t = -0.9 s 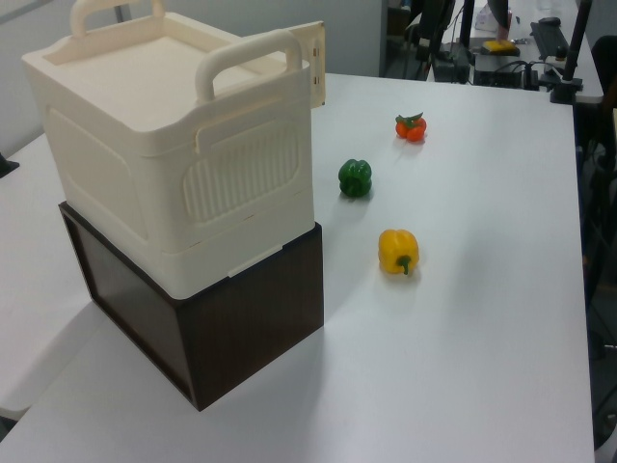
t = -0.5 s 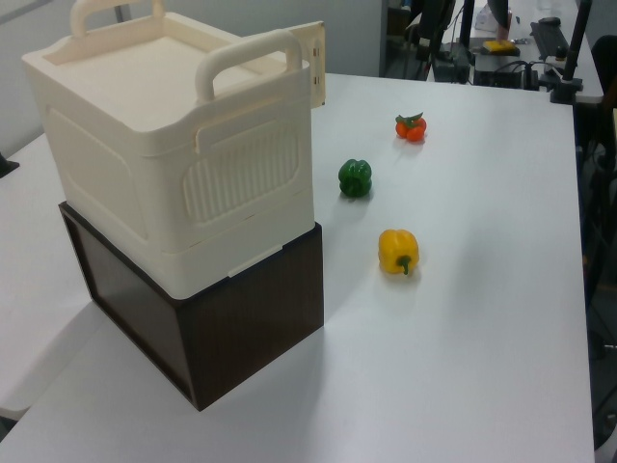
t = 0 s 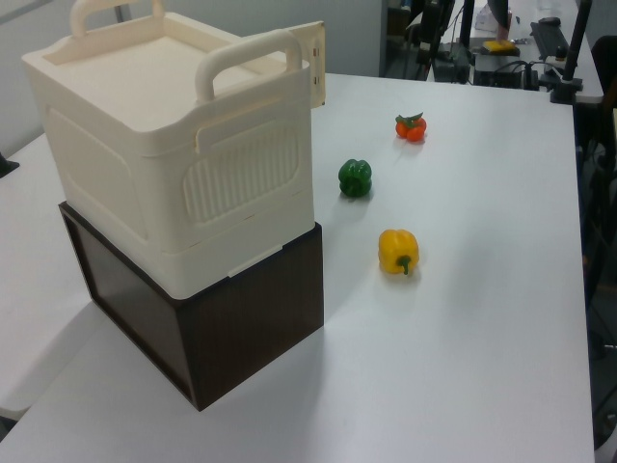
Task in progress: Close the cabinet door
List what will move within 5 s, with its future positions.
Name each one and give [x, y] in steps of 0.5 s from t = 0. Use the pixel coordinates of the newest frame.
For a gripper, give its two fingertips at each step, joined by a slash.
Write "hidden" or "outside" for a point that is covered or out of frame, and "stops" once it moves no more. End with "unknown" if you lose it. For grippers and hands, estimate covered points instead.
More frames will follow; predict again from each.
cream plastic cabinet door: [259, 77] [259, 77] [259, 77] [259, 77] [259, 77] [264, 81] [268, 86] [269, 94] [262, 103] [257, 107] hidden
gripper: [430, 57]/[423, 63] [421, 62]/[421, 62] [374, 41]/[374, 41] [327, 29]/[327, 29] [311, 48]/[311, 48] [306, 61]/[306, 61] [313, 78]/[312, 78] [306, 97]/[305, 97] [298, 115]/[298, 114] [293, 134]/[293, 134] [280, 144]/[280, 144]

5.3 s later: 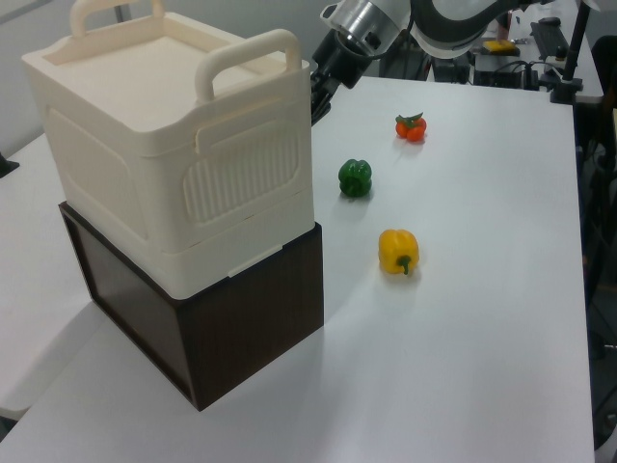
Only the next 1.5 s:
gripper: [278, 145]/[278, 145] [322, 139]/[321, 138] [428, 84]/[417, 91] [473, 47]/[459, 56]

